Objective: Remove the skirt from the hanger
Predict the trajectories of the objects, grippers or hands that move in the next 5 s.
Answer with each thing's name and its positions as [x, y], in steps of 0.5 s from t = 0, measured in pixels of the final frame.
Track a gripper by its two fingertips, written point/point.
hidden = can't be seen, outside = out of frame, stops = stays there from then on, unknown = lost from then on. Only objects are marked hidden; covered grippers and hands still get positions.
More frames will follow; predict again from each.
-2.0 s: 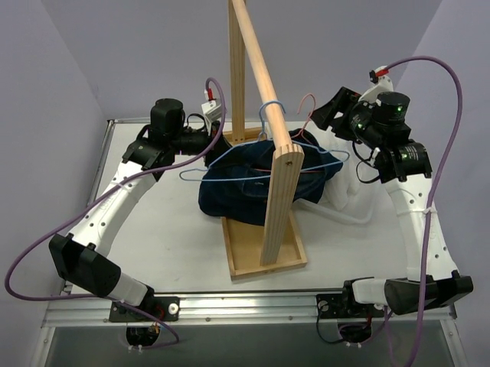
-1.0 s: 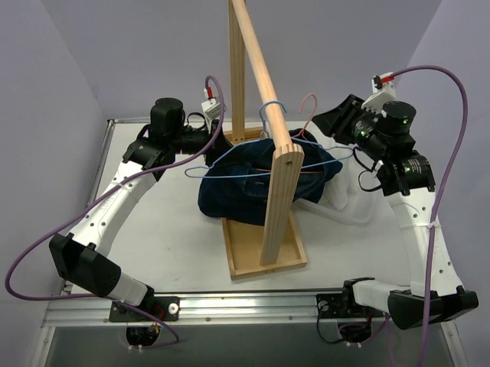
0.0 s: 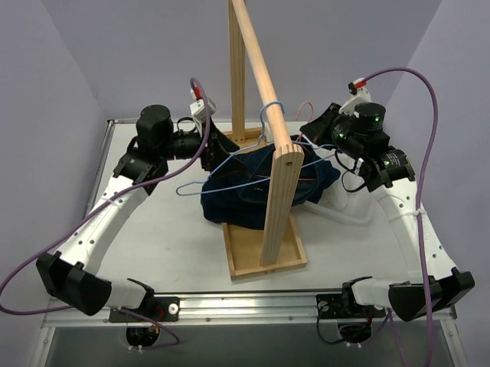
dark blue denim skirt: [266, 183] [266, 183] [265, 182] [263, 181] [260, 179] [257, 177] [261, 180] [265, 181] [266, 188] [266, 193] [266, 193]
pink wire hanger: [282, 154] [280, 155] [279, 155] [279, 156] [279, 159] [274, 161] [272, 141] [262, 104] [268, 120] [278, 159] [273, 161]
light blue wire hanger: [262, 158] [266, 166] [267, 162] [268, 162] [269, 161] [269, 159] [275, 154] [272, 146] [262, 150] [262, 149] [267, 159]
robot's left gripper: [240, 147]/[247, 165] [249, 151]/[264, 176] [230, 142]/[253, 163] [233, 143]/[234, 144] [225, 129]/[226, 129] [210, 117]/[211, 117] [206, 140]/[207, 140] [212, 166]/[213, 166] [188, 149]/[214, 160] [200, 131]/[216, 151] [213, 147]/[219, 174]
robot's right gripper: [303, 127]/[303, 127] [304, 129]/[304, 129] [301, 130]/[301, 130] [302, 132]/[302, 132] [307, 147]/[307, 147] [307, 160]/[307, 160] [309, 143]/[309, 143] [294, 94]/[294, 94] [305, 103]/[305, 103] [300, 144]/[300, 144] [297, 145]/[297, 145]

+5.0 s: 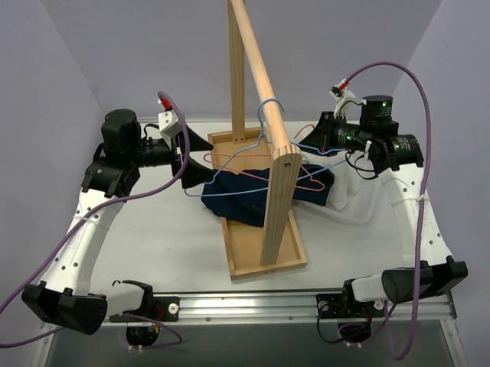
dark blue denim skirt: [266, 193] [266, 193] [266, 193] [266, 193] [266, 193] [266, 193] [266, 193] [266, 193] [266, 192] [287, 173] [344, 121]
pink wire hanger: [273, 161] [270, 161] [268, 173] [265, 158] [259, 131] [258, 112] [256, 106] [252, 116] [252, 116] [261, 110] [284, 97]
light blue wire hanger: [267, 159] [268, 161] [263, 188] [262, 187] [267, 191] [268, 188] [270, 189] [272, 190] [271, 192] [271, 186] [270, 186]
robot's left gripper: [213, 147]/[219, 174] [214, 148]/[220, 174] [215, 156]/[221, 178] [216, 168]/[216, 169] [211, 150]/[211, 151] [211, 137]/[211, 137] [199, 132]/[199, 132] [200, 143]/[200, 143] [194, 144]/[201, 156] [179, 146]/[193, 154] [167, 153]/[187, 156]
robot's right gripper: [297, 145]/[297, 145] [294, 146]/[294, 146] [288, 155]/[288, 155] [285, 150]/[296, 147] [325, 120]/[351, 126] [334, 134]/[361, 140] [324, 155]/[349, 159] [314, 174]/[337, 180] [305, 181]/[327, 190] [316, 171]/[316, 171] [371, 83]/[371, 83]

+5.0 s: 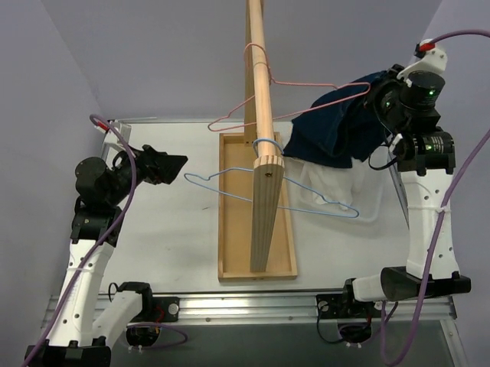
dark blue denim skirt: [343, 121] [353, 116] [364, 128] [388, 137] [359, 160] [350, 177] [349, 180] [349, 181] [349, 181] [349, 179] [352, 186]
pink wire hanger: [283, 96] [297, 100] [223, 111] [286, 111] [237, 111] [270, 115] [251, 113] [260, 115] [253, 112] [258, 115] [261, 115]
white garment: [331, 161] [331, 161] [331, 161] [331, 161] [331, 161] [331, 161] [331, 161] [331, 161] [331, 161] [335, 156] [345, 161]
robot's left gripper: [167, 152]/[186, 155] [170, 159]/[189, 161] [172, 162]/[191, 164] [173, 163]/[192, 164] [173, 163]/[192, 165] [174, 165]/[193, 166] [175, 164]/[193, 166] [175, 164]/[194, 166] stops
robot's right gripper: [368, 85]/[368, 85] [386, 75]/[386, 75] [408, 89]/[408, 89] [416, 87]/[416, 87] [372, 125]/[372, 125] [332, 164]/[347, 172] [328, 139]/[351, 149] [292, 158]/[312, 162] [312, 156]/[313, 156] [325, 146]/[326, 146] [360, 159]/[360, 159]

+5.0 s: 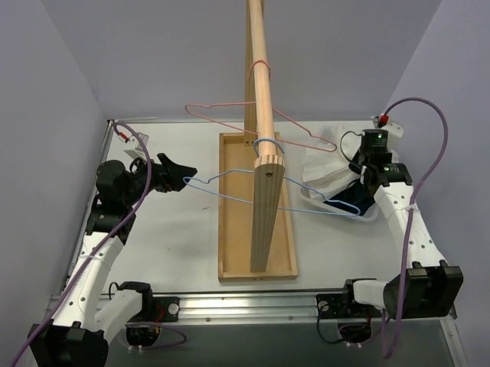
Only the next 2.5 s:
dark blue denim skirt: [352, 187] [357, 188] [361, 187] [364, 187] [368, 187] [368, 190]
pink wire hanger: [261, 115] [250, 113] [257, 112] [256, 115] [255, 110] [256, 116]
white garment: [346, 161] [345, 167] [348, 164] [347, 164] [353, 169] [353, 169]
clear plastic bin: [345, 173] [349, 172] [353, 171] [354, 171] [358, 172] [358, 173]
robot's left gripper: [178, 167]/[196, 168] [175, 173]/[194, 173] [166, 177]/[188, 174] [164, 179]/[186, 176] stops
robot's right gripper: [359, 163]/[359, 163] [345, 187]/[345, 187] [340, 178]/[355, 186] [342, 154]/[349, 158] [338, 177]/[338, 177] [344, 150]/[369, 162]

